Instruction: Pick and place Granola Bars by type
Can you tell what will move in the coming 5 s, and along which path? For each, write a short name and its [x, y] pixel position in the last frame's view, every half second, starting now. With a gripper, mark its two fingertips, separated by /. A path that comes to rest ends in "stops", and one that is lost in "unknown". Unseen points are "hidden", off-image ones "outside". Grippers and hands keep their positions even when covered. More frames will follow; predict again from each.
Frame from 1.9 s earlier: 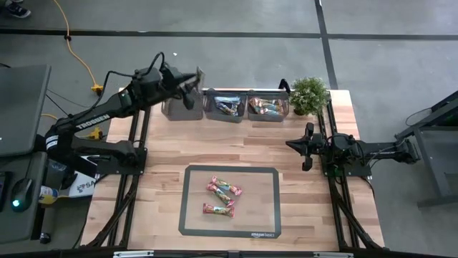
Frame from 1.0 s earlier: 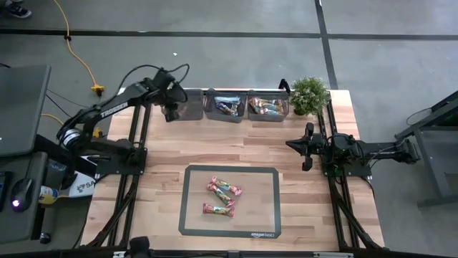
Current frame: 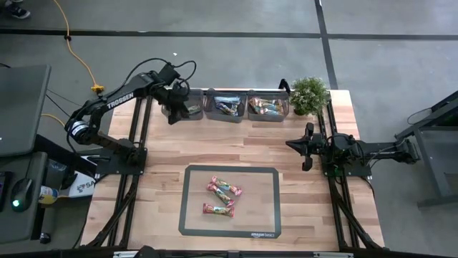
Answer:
robot's left gripper: [189, 114]/[189, 118] [199, 135]/[198, 138] [216, 150]/[214, 155] [220, 162]/[217, 168] [221, 177]/[218, 182] [227, 176]/[224, 182] [227, 178]/[221, 188] [231, 183]/[226, 193] [230, 184]/[225, 194] [230, 186]/[226, 192] [230, 189]/[229, 192]

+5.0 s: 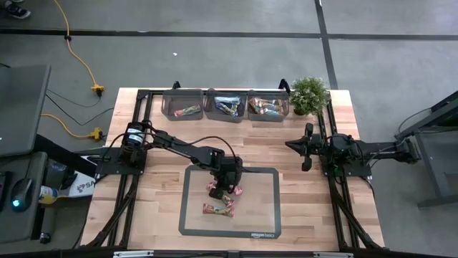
pink and green granola bar: [227, 186] [230, 181] [222, 142] [205, 102] [181, 74] [172, 54] [171, 53] [178, 75] [181, 95] [182, 101] [184, 104]
robot's left gripper: [230, 189]/[229, 192] [235, 181]/[234, 183] [236, 149]/[236, 152] [202, 99]/[204, 101] [175, 71]/[178, 73] [156, 43]/[159, 44] [172, 52]/[173, 53] [180, 76]/[181, 78] [182, 95]/[182, 97] [183, 102]/[183, 104] [187, 102]/[187, 105]

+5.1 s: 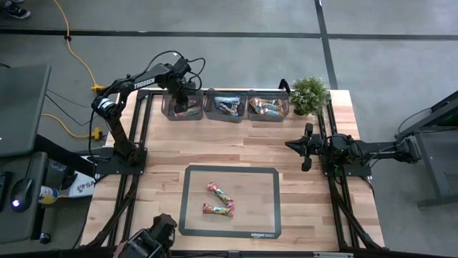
robot's left gripper: [187, 102]/[187, 106] [190, 93]/[192, 101] [193, 89]/[194, 98] [192, 126]/[188, 137] [192, 171]/[187, 185] [194, 196]/[191, 210] [208, 214]/[205, 227] [219, 203]/[216, 216] stops

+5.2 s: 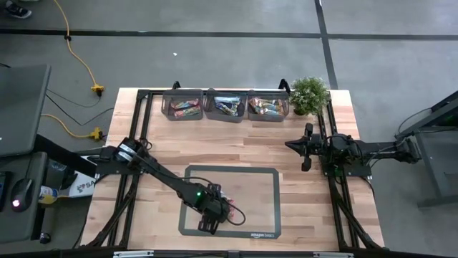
pink and green granola bar: [218, 210] [218, 210] [218, 210] hidden hidden [227, 210] [235, 203] [243, 192] [245, 182] [237, 155] [212, 92]
robot's left gripper: [217, 204]/[216, 216] [218, 202]/[217, 213] [218, 202]/[218, 212] [219, 205]/[218, 211] [217, 209]/[217, 213] [218, 209]/[218, 213] [234, 199]/[234, 203] [241, 189]/[241, 194] [249, 180]/[249, 186] [247, 161]/[248, 167] [215, 85]/[219, 89]

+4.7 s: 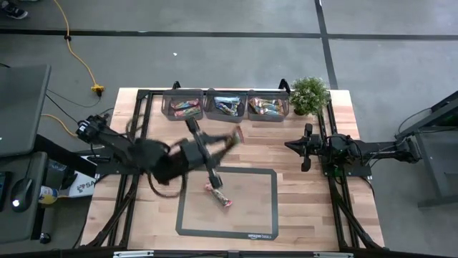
pink and green granola bar: [233, 140] [198, 61] [193, 67] [187, 74] [182, 80] [183, 96] [184, 106] stops
robot's left gripper: [236, 133]/[239, 139] [197, 59]/[202, 62] [181, 38]/[184, 41] [179, 63]/[181, 65] [180, 82]/[181, 84] [178, 102]/[179, 104] [181, 104]/[182, 106] [183, 107]/[184, 110] [185, 102]/[186, 109] [193, 88]/[196, 95] [197, 88]/[200, 91]

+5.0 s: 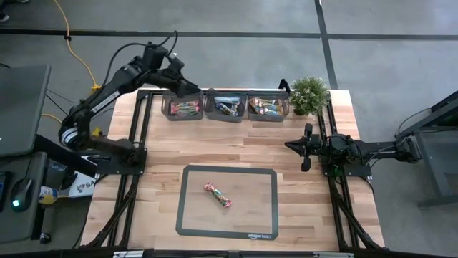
robot's left gripper: [197, 88]/[200, 91] [192, 98]/[196, 99] [209, 149]/[212, 156] [220, 189]/[215, 200] [218, 188]/[212, 197] [219, 185]/[213, 194] [218, 188]/[212, 197] [220, 187]/[214, 196] [218, 190]/[212, 198] [220, 193]/[214, 201] [221, 194]/[215, 201]

